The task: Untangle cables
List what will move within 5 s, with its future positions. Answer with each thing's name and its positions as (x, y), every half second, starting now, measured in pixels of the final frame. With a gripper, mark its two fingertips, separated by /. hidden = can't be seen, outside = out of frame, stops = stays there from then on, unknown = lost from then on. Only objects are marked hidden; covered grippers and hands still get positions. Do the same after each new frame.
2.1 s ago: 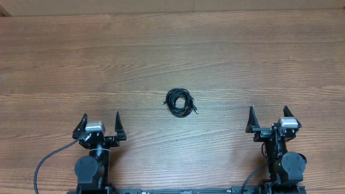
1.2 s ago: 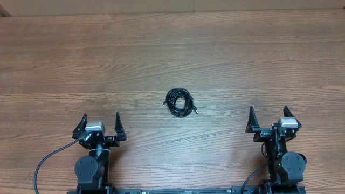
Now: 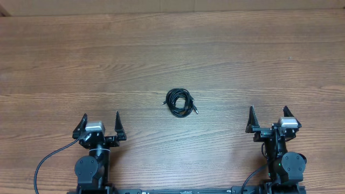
thick black cable: (180, 103) (180, 103) (180, 103) (180, 103) (180, 103) (179, 103) (174, 97) (171, 84) (170, 81) (171, 65) (172, 71)
thin black cable with white tag: (180, 103) (180, 103) (180, 103) (180, 103) (180, 103) (179, 103) (174, 97) (171, 84) (170, 81) (171, 66) (171, 72)
thin black cable: (180, 103) (180, 103) (180, 103) (180, 103) (180, 103) (179, 103) (174, 97) (171, 84) (170, 81) (171, 66) (170, 73)
robot's left gripper: (87, 115)/(116, 112) (97, 109)/(124, 111) (78, 93)/(117, 101) (115, 63)/(140, 66) (134, 75)/(152, 70) (136, 83)/(153, 75) (140, 82)/(157, 75) (145, 81)/(163, 75) (160, 78)/(162, 78) (163, 65)/(163, 65) (158, 68)/(159, 68)
robot's right gripper: (253, 107)/(283, 107) (236, 114)/(264, 102) (251, 114)/(287, 95) (233, 67)/(258, 59) (193, 80)/(205, 80) (179, 94)/(188, 92) (176, 86)/(176, 86) (169, 69)/(169, 69) (167, 67)/(167, 67) (199, 61)/(199, 61) (181, 68)/(190, 70)

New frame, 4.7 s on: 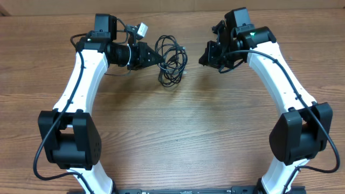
thick black cable: (172, 59) (172, 77) (171, 82) (172, 84) (171, 75) (169, 67) (169, 67) (172, 66) (180, 59) (174, 52) (168, 46)
thin black cable with white tag: (172, 61) (171, 78) (170, 84) (171, 85) (170, 78) (170, 71) (170, 71) (171, 70) (176, 61) (171, 58) (167, 55)
thin black cable: (172, 61) (169, 79) (168, 85) (169, 87) (169, 80) (170, 73) (170, 72) (171, 70) (176, 61) (174, 60) (172, 59)
robot's left gripper: (162, 59)/(163, 59) (155, 70)/(162, 67) (131, 79)/(146, 74) (134, 78)/(148, 73) (157, 73)/(165, 70) (153, 77)/(164, 73) (157, 75)/(166, 71) (159, 72)/(159, 72) (154, 44)/(154, 44) (138, 12)/(138, 12) outside
robot's right gripper: (200, 62)/(202, 63) (181, 70)/(191, 72) (180, 84)/(187, 86) (184, 87)/(184, 87) (173, 67)/(173, 67) (174, 60)/(174, 60) (169, 58)/(169, 58) (182, 61)/(182, 61) (213, 62)/(213, 62) (226, 61)/(230, 62) (209, 59)/(229, 65)

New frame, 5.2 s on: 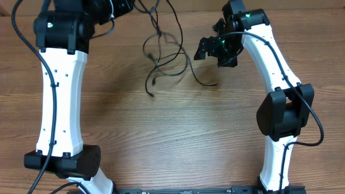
thick black cable: (166, 43) (165, 77) (170, 87) (175, 76) (187, 49) (195, 26) (202, 16) (203, 27) (199, 38) (194, 39) (192, 39)
thin black cable with white tag: (165, 54) (160, 78) (160, 84) (166, 78) (181, 65) (188, 50) (194, 56) (190, 71) (185, 75) stops
thin black cable: (171, 58) (162, 77) (159, 82) (165, 78) (181, 67) (191, 61) (195, 71) (194, 80) stops
robot's left gripper: outside (131, 11)/(139, 10) (119, 44)/(141, 39) (113, 44)/(137, 38) (115, 44)/(139, 38) (123, 42)/(147, 35) (123, 42)/(149, 35) (123, 43)/(149, 36) (150, 29)/(169, 28) (186, 22)/(196, 31) (191, 22)/(195, 27)
robot's right gripper: (197, 58)/(218, 64) (187, 56)/(207, 61) (196, 77)/(221, 82) (199, 91)/(199, 91) outside outside outside outside outside outside outside

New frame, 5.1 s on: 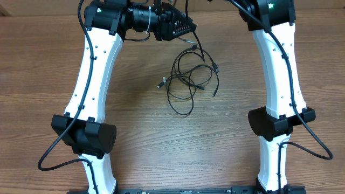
thick black cable: (192, 39) (179, 31) (164, 25) (145, 23) (127, 12) (101, 21) (92, 23) (59, 32) (45, 37) (40, 39) (40, 39)
thin black cable with white tag: (185, 75) (184, 71) (183, 68) (180, 70) (174, 70) stops
robot's left gripper: (192, 22)/(194, 26) (187, 13)/(187, 13) outside outside outside outside outside (1, 1)/outside (14, 29)/(23, 18) (44, 44)/(60, 36) (45, 43)/(64, 41)
robot's right gripper: outside outside outside/(260, 20) (235, 9)/(259, 27) (222, 15)/(248, 26) (220, 15)/(246, 26) (220, 17)/(246, 29) (220, 17)/(246, 29) (220, 17)/(246, 29) (208, 28)/(234, 38) (199, 45)/(225, 53)

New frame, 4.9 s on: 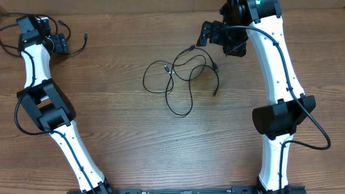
thin black cable with white tag: (174, 70) (174, 70) (174, 70) (174, 70) (174, 70) (174, 70) (174, 70) (171, 57) (157, 32) (162, 33) (155, 32)
thin black cable: (192, 81) (192, 81) (192, 81) (192, 81) (192, 81) (192, 81) (192, 81) (189, 78) (185, 77) stops
robot's left gripper: (43, 46)/(63, 42) (58, 45)/(60, 44) (56, 42)/(57, 41) (71, 41)/(80, 26) (142, 69)/(158, 61) (135, 77)/(154, 72) (144, 86)/(152, 84) (149, 46)/(149, 46) outside outside outside
robot's right gripper: (199, 45)/(225, 53) (199, 44)/(225, 52) (199, 44)/(225, 52) (198, 36)/(224, 43) (229, 31)/(255, 41) (238, 35)/(264, 46) (229, 33)/(254, 43) (227, 37)/(252, 47) (186, 26)/(207, 28) (163, 27)/(180, 20) (160, 18)/(161, 18)

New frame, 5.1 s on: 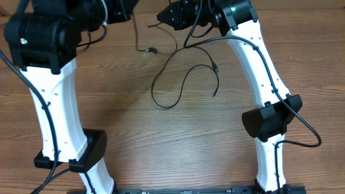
thin black cable with white tag: (154, 31) (160, 47) (153, 47) (155, 46) (155, 46) (153, 46) (139, 48) (126, 49) (91, 61) (51, 75) (49, 89)
robot's left gripper: outside (87, 6)/(99, 1) (120, 18)/(133, 16) (141, 19)/(154, 21) (149, 18)/(157, 20) (154, 16)/(154, 16) (138, 4)/(139, 4) outside (50, 19)/(50, 19) (11, 55)/(11, 55) outside
robot's right gripper: (160, 18)/(160, 18) (153, 29)/(153, 29) (150, 13)/(150, 13) (149, 9)/(149, 9) (148, 10)/(148, 10) (148, 10)/(149, 10) outside/(182, 15) (204, 8)/(217, 33) (207, 9)/(221, 33) (209, 11)/(224, 34) (209, 11)/(224, 34)

